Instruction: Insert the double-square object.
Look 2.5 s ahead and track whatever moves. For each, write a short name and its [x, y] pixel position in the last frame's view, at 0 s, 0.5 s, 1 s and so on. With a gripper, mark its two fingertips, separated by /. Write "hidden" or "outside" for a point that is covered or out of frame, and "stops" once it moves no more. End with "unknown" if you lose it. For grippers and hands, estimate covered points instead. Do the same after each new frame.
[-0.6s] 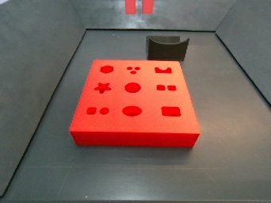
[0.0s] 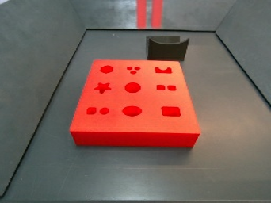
red double-square peg: [149, 8] [163, 30] [172, 51] [177, 64] [173, 67] [172, 76]
robot gripper: outside [151, 25]/[178, 25] [161, 47]/[187, 48] [166, 62]/[190, 63] [163, 65]/[187, 67] [161, 78]/[184, 79]

